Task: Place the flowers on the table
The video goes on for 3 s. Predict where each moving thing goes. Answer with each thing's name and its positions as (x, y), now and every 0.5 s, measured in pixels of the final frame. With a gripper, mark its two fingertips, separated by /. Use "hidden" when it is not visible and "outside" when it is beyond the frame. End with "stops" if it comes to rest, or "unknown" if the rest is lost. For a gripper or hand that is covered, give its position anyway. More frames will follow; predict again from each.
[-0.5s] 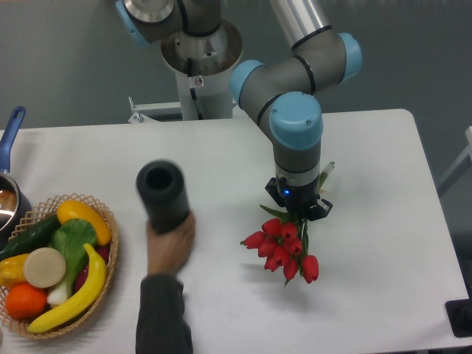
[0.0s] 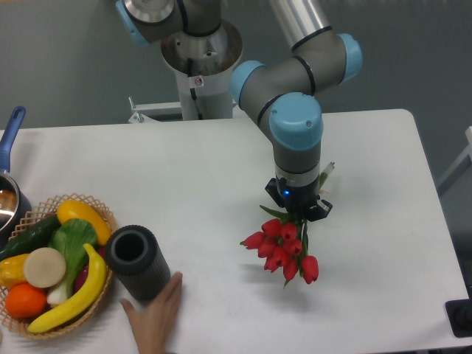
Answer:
bunch of red tulips: (290, 236) (284, 244) (279, 251) (273, 255) (267, 257) stops
robot gripper: (294, 217)/(304, 221) (289, 226)/(299, 230) (284, 235)/(294, 239) (276, 238)/(291, 246) (264, 236)/(291, 250) (265, 228)/(299, 247) (268, 221)/(308, 243)

